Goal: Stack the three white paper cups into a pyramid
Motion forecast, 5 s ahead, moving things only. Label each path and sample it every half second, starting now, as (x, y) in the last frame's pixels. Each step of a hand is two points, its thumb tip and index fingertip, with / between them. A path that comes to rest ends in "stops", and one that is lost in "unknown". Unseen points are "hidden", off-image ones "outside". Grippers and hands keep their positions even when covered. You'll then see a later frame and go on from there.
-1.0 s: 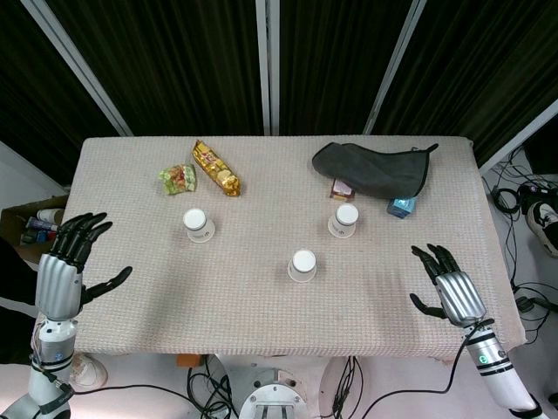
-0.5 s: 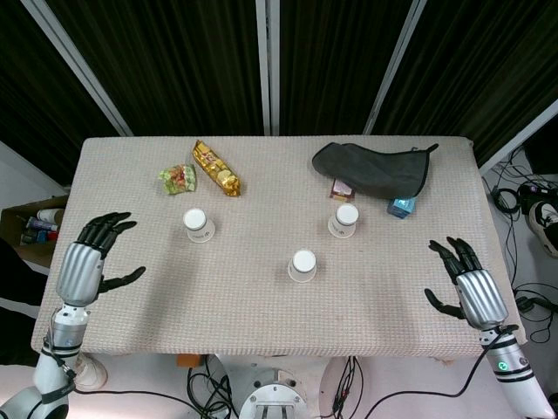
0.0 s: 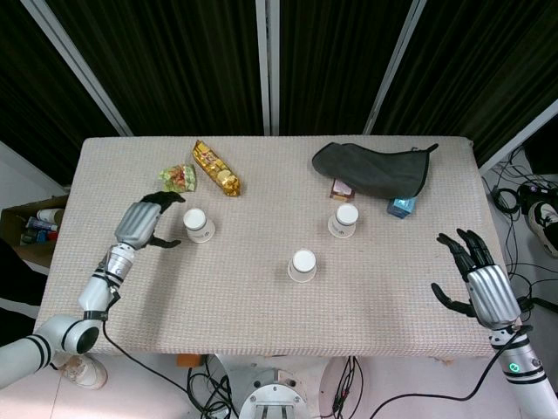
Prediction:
white paper cup: (199, 225) (199, 225) (214, 239) (246, 263) (267, 264) (273, 265) stops
left robot hand: (180, 242)/(185, 201) (192, 236)/(196, 203) (205, 247)/(209, 221) (236, 271)/(244, 245) (258, 271)/(266, 246) (264, 272)/(273, 247) (264, 273)/(274, 247) (263, 272)/(275, 245) (250, 271)/(266, 233) (187, 259)/(193, 212) (156, 260)/(158, 212)
right robot hand: (432, 285)/(438, 237) (434, 282)/(440, 236) (435, 283)/(442, 237) (440, 286)/(448, 240) (445, 287)/(453, 242) (448, 288)/(456, 243) (450, 287)/(458, 244) (451, 288)/(460, 244) (442, 282)/(449, 237) (397, 252)/(386, 204) (360, 232)/(344, 192)

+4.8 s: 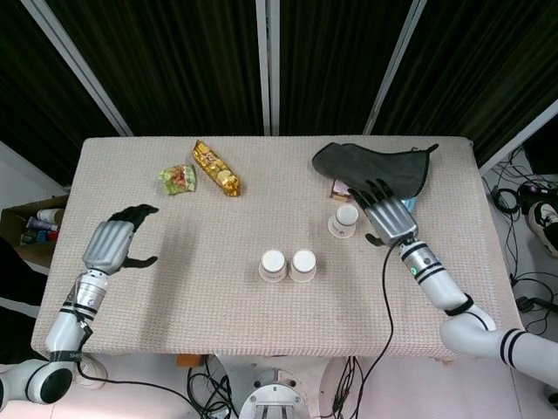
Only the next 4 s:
white paper cup: (344, 221) (343, 221) (335, 223) (319, 232) (295, 253) (290, 258) (287, 258) stops
left robot hand: (157, 258)/(159, 209) (154, 263)/(156, 215) (148, 266)/(149, 218) (142, 270)/(143, 221) (139, 273)/(138, 223) stops
right robot hand: (366, 236)/(349, 189) (351, 226)/(336, 196) (346, 229)/(329, 202) (332, 239)/(314, 214) (308, 258)/(286, 235) (302, 262)/(280, 240) (299, 262)/(277, 240) (300, 260)/(273, 236) (303, 258)/(271, 230)

